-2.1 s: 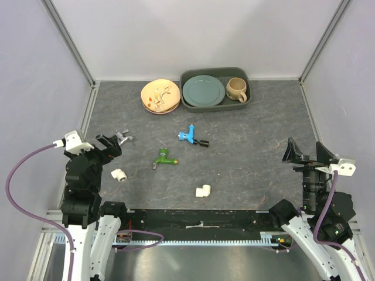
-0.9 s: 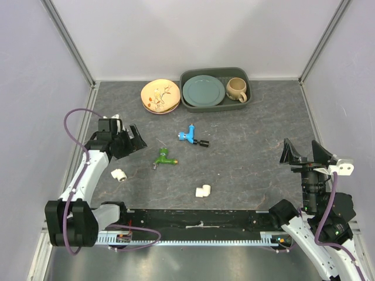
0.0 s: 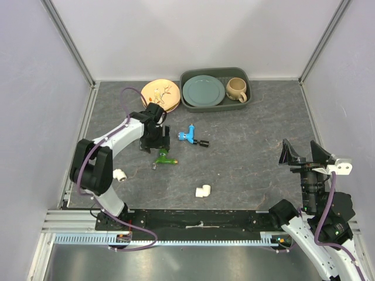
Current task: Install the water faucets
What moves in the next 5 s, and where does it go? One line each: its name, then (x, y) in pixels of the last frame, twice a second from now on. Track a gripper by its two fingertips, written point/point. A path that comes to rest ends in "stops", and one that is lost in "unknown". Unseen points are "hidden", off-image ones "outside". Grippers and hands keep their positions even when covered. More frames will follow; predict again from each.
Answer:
green faucet: (165, 159) (166, 160) (168, 160) (170, 157) (170, 158) (170, 155) (170, 151) (170, 148) (173, 151) (176, 153) (177, 153)
robot's left gripper: (151, 152)/(167, 151) (160, 157)/(169, 157) (167, 155)/(167, 155) (159, 147)/(170, 147) (159, 149)/(171, 149) (162, 155)/(172, 156) (168, 155)/(174, 155) (165, 143)/(172, 143) (169, 145)/(175, 145) (173, 147)/(179, 148) (173, 147)/(179, 148)
robot's right gripper: (284, 138)/(311, 139) (284, 138)/(311, 139) (276, 141)/(303, 138) (228, 143)/(247, 130) (211, 142)/(227, 132) (204, 139)/(219, 131) (199, 146)/(212, 139) (189, 154)/(198, 148) (182, 160)/(187, 155) (181, 159)/(184, 156) (182, 159)/(184, 157)

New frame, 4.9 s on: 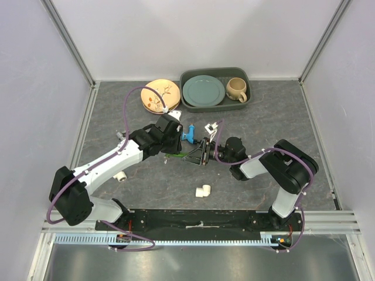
green faucet: (176, 154) (178, 152) (190, 139) (192, 144) (192, 147) (192, 147) (190, 149) (189, 148) (175, 148) (161, 148) (150, 148)
robot's left gripper: (173, 147)/(179, 148) (168, 140)/(180, 142) (160, 124)/(171, 130) (175, 133)/(180, 143) (186, 141)/(190, 150) (191, 149)/(194, 154) (192, 150)/(194, 153) (190, 150)/(192, 152) (160, 140)/(164, 143) (150, 150)/(155, 152) (149, 149)/(154, 152)
robot's right gripper: (182, 159)/(184, 157) (184, 156)/(185, 154) (197, 147)/(198, 143) (200, 151)/(200, 148) (199, 154)/(199, 151) (199, 154)/(199, 152) (197, 157)/(197, 154) (197, 159)/(197, 150) (196, 152)/(200, 144) (197, 167)/(212, 165) (204, 185)/(219, 183)

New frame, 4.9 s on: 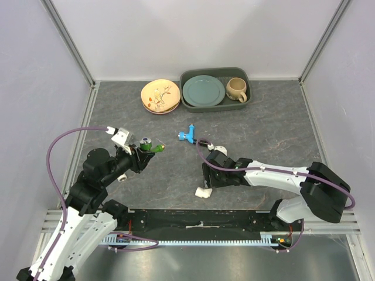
white pipe elbow: (203, 192) (203, 192) (203, 191) (204, 190) (204, 188) hidden hidden (207, 170) hidden (206, 170) (205, 169)
robot's right gripper: (204, 185)/(220, 183) (202, 183)/(217, 180) (199, 191)/(214, 182) (201, 199)/(213, 188) (206, 186)/(214, 179) (210, 176)/(218, 169) (207, 175)/(214, 167) (204, 182)/(212, 169) (199, 177)/(214, 165) (212, 165)/(226, 166) (204, 169)/(215, 172)

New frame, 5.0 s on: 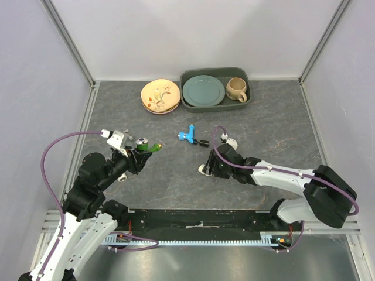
green faucet: (147, 147) (147, 147) (147, 147) (147, 147) (147, 147) (147, 147) (147, 147) (147, 147) (149, 145) (152, 141) (163, 135)
white pipe elbow: (206, 170) (199, 164) (197, 162) (195, 160) (195, 160) (197, 160) (197, 160) (197, 160) (199, 153) (206, 131) (211, 122)
robot's left gripper: (146, 149)/(151, 151) (146, 149)/(151, 151) (146, 149)/(151, 151) (146, 149)/(151, 151) (146, 149)/(151, 151) (147, 149)/(151, 151) (147, 149)/(151, 151) (147, 149)/(151, 151) (147, 149)/(152, 151) (149, 146)/(154, 148) (168, 122)/(171, 124)
robot's right gripper: (204, 169)/(216, 172) (194, 160)/(207, 160) (195, 157)/(209, 157) (194, 156)/(207, 156) (190, 158)/(202, 157) (190, 159)/(200, 159) (189, 159)/(202, 157) (191, 159)/(203, 155) (193, 158)/(200, 155) (195, 129)/(201, 127) (215, 111)/(218, 112)

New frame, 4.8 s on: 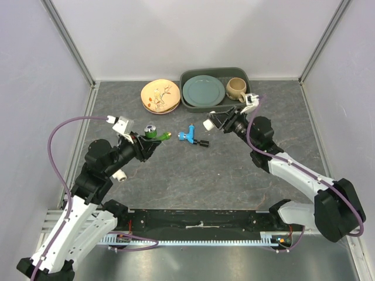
green faucet: (155, 136) (171, 134) (187, 131) (196, 133) (198, 134) (200, 135) (199, 134) (199, 133) (200, 131) (201, 129) (202, 128)
white pipe elbow: (210, 121) (213, 122) (216, 124) (220, 126) (220, 127) (220, 127) (219, 127) (219, 127) (219, 125) stops
robot's left gripper: (156, 137)/(160, 139) (178, 120)/(181, 122) (188, 132)/(190, 134) (198, 134)/(199, 136) (200, 135)/(202, 136) (201, 136)/(203, 137) (200, 134)/(202, 135) (201, 134)/(203, 135) (202, 133)/(204, 134) (202, 130)/(205, 132) (203, 129)/(206, 133)
robot's right gripper: (208, 115)/(213, 115) (215, 114)/(216, 116) (216, 116)/(216, 118) (222, 118)/(222, 119) (221, 118)/(221, 120) (220, 119)/(220, 120) (219, 120)/(219, 120) (218, 120)/(219, 120) (219, 118)/(220, 119) stops

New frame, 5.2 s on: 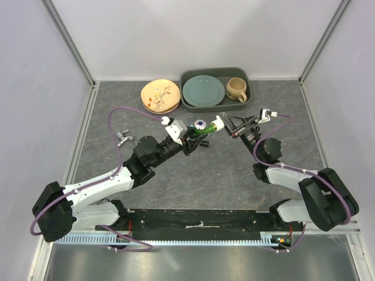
green faucet: (203, 129) (209, 130) (215, 137) (217, 140) (216, 140) (211, 140) (200, 138) (188, 135) (178, 134) (173, 133) (175, 133)
white pipe elbow: (219, 122) (219, 121) (219, 119) (218, 119) (216, 119) (211, 119) (205, 119) (197, 123) (190, 129) (189, 133) (195, 136)
robot's left gripper: (204, 129)/(208, 133) (206, 131)/(210, 136) (211, 135)/(214, 140) (212, 138)/(213, 141) (211, 136)/(213, 139) (206, 138)/(209, 141) (196, 139)/(200, 143) (187, 138)/(191, 141) (174, 133)/(178, 136) (170, 132)/(173, 134) (178, 136)/(180, 138)
robot's right gripper: (219, 114)/(218, 116) (218, 113)/(218, 115) (218, 110)/(219, 112) (216, 112)/(219, 115) (209, 113)/(214, 117) (204, 117)/(209, 121) (203, 119)/(207, 121) (203, 118)/(206, 120) (207, 118)/(211, 114) (203, 132)/(204, 128) (205, 141)/(205, 131)

